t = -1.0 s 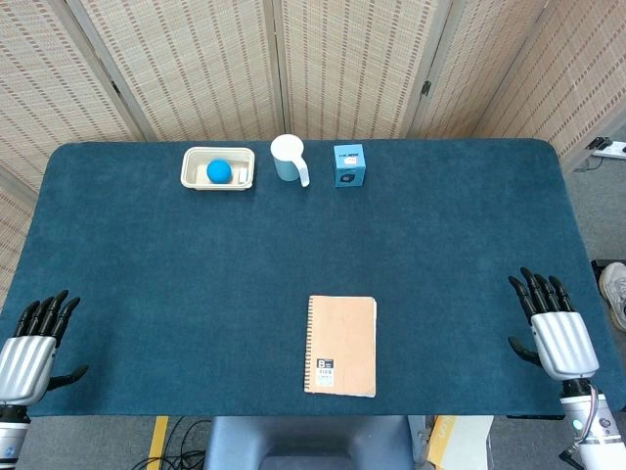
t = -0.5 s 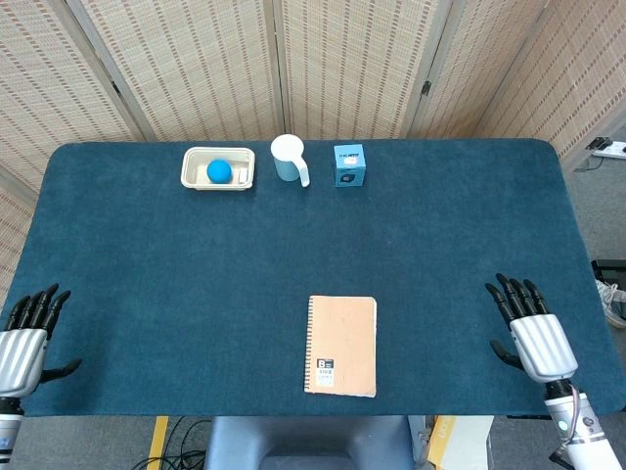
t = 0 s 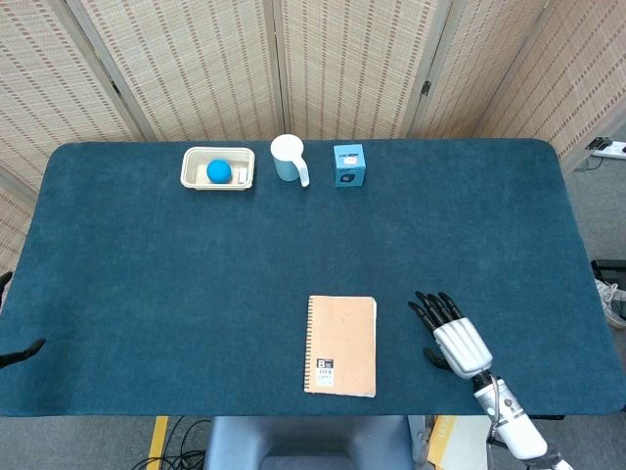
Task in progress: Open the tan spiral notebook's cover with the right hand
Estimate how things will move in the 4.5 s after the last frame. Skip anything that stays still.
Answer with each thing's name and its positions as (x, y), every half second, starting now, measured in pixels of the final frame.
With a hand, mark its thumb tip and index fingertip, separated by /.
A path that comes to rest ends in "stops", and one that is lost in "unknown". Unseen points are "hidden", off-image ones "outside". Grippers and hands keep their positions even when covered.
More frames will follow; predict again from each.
tan spiral notebook: (340, 346) (340, 346) (340, 346) (340, 346) (340, 346) (340, 345) (331, 344) (311, 343) (306, 342) (306, 342)
left robot hand: (44, 341)/(12, 273) (33, 339)/(0, 271) (31, 337)/(0, 269) (34, 337)/(0, 269) (33, 337)/(0, 269) (27, 336)/(0, 268) (17, 334)/(0, 267) outside outside (47, 352)/(14, 283)
right robot hand: (424, 350)/(409, 303) (388, 346)/(369, 304) (383, 342)/(365, 300) (379, 338)/(362, 296) (375, 336)/(358, 293) (371, 336)/(350, 291) (341, 335)/(314, 288) (278, 324)/(250, 284) (270, 319)/(243, 278) (403, 310)/(388, 260)

